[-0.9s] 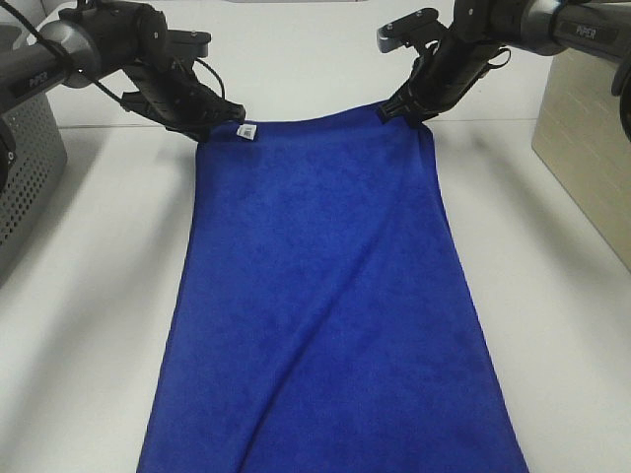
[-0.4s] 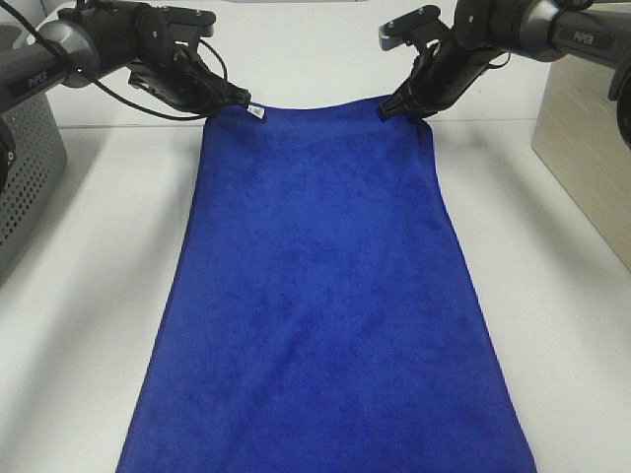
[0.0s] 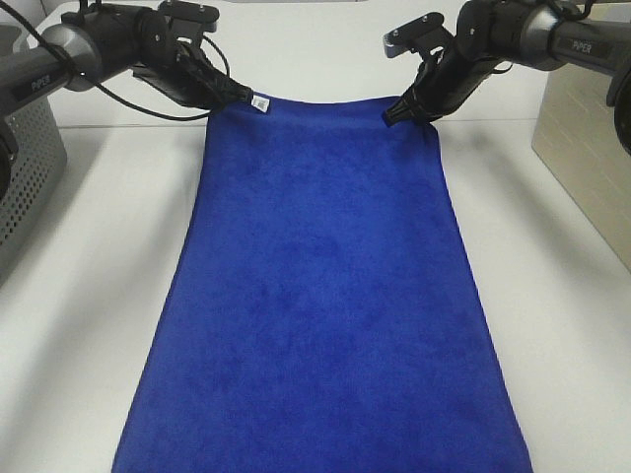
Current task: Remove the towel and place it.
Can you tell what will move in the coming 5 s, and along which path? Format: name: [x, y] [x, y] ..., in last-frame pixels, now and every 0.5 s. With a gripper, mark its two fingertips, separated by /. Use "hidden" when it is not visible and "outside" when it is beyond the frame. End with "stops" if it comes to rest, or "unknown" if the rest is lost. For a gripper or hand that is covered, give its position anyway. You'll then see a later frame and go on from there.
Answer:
left gripper: [219, 108]/[225, 105] [225, 118]/[231, 116] [226, 118]/[232, 116] [224, 120]/[233, 118] [212, 120]/[228, 122] [165, 110]/[205, 118] [130, 74]/[186, 81] outside outside outside outside
right gripper: [417, 122]/[423, 123] [420, 143]/[426, 144] [417, 138]/[423, 139] [411, 138]/[423, 138] [409, 123]/[428, 123] [429, 101]/[470, 89] [465, 46]/[530, 36] outside outside outside outside

